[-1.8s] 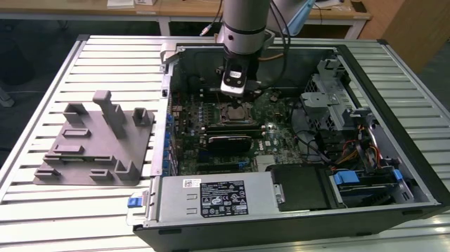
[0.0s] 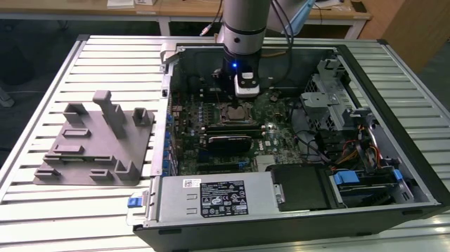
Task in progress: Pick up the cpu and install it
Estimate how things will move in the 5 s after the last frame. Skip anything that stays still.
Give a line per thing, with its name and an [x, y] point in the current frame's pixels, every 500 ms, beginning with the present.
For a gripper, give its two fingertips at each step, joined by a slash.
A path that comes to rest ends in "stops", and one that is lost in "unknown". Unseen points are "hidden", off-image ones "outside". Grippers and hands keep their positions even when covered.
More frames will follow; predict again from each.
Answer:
metal CPU socket lever: [245, 114] [245, 114] [245, 114] [245, 114] [245, 114] [245, 114] [244, 115] [242, 117] [240, 118] stops
gripper: [235, 109]/[235, 109] [235, 109]/[235, 109] [235, 109]/[234, 109] [235, 109]/[234, 109] [234, 109]/[234, 109] [235, 110]/[234, 110] [235, 113]/[235, 113] [232, 114]/[232, 114] [230, 115]/[229, 115] [228, 115]/[228, 115] [226, 116]/[226, 116]

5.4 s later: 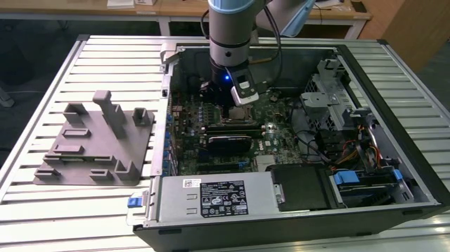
gripper: [226, 117]/[225, 117] [225, 117]/[225, 117] [225, 117]/[225, 117] [225, 118]/[225, 118] [226, 117]/[225, 117] [226, 115]/[225, 115] [226, 113]/[226, 113] [229, 113]/[229, 113] [236, 112]/[236, 112] stops

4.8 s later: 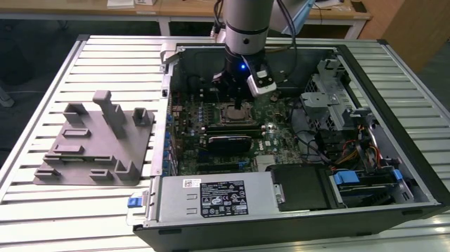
gripper: [237, 110]/[237, 110] [237, 109]/[237, 109] [237, 109]/[237, 109] [237, 109]/[237, 109] [237, 109]/[237, 109] [234, 109]/[234, 109] [231, 109]/[231, 109] [226, 109]/[226, 109] [220, 109]/[220, 109] [215, 108]/[214, 108] [213, 104]/[213, 104]

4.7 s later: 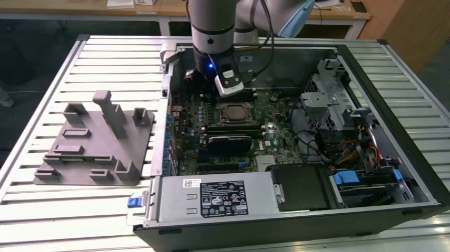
metal CPU socket lever: [217, 97] [217, 97] [217, 97] [220, 97] [222, 98] [225, 98] [228, 99] stops
gripper: [214, 106]/[214, 106] [213, 102]/[213, 102] [212, 98]/[212, 98] [211, 97]/[211, 96] [211, 96]/[211, 96] [216, 96]/[216, 96] [224, 95]/[223, 95] [227, 95]/[227, 95] [228, 95]/[227, 95] [230, 97]/[229, 97] [231, 98]/[231, 98]

